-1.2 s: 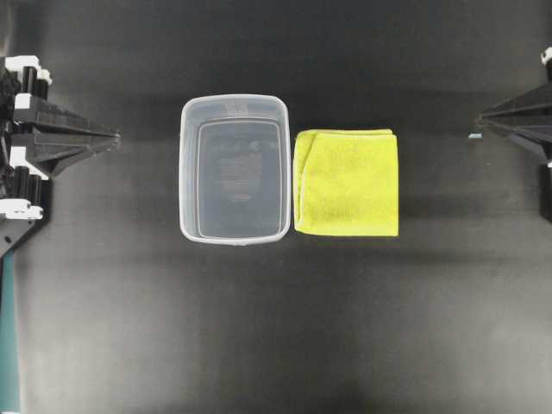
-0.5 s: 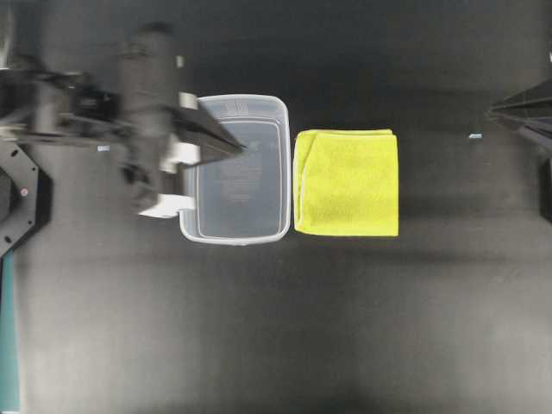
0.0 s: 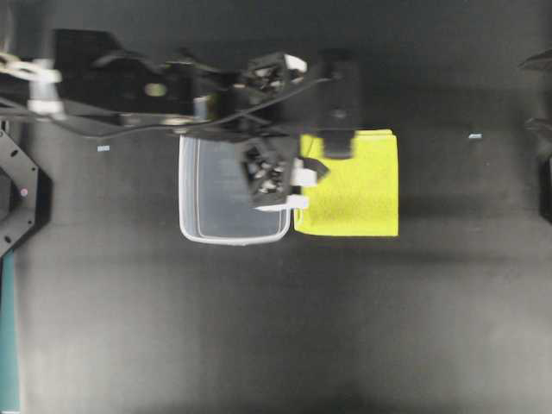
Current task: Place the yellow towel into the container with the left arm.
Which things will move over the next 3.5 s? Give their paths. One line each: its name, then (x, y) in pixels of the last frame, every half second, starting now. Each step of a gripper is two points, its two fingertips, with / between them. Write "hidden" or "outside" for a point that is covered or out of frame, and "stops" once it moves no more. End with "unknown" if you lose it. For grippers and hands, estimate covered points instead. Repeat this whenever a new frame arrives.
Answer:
yellow towel: (347, 183) (346, 184) (346, 185) (345, 186) (293, 176) (241, 166) (235, 169) (238, 174)
left gripper: (323, 105)/(329, 171) (333, 128)/(336, 175) (343, 150)/(344, 178) (352, 172)/(351, 182) (298, 159)/(297, 168) (245, 146)/(243, 154) (236, 151)/(235, 160) (239, 133)/(234, 176)

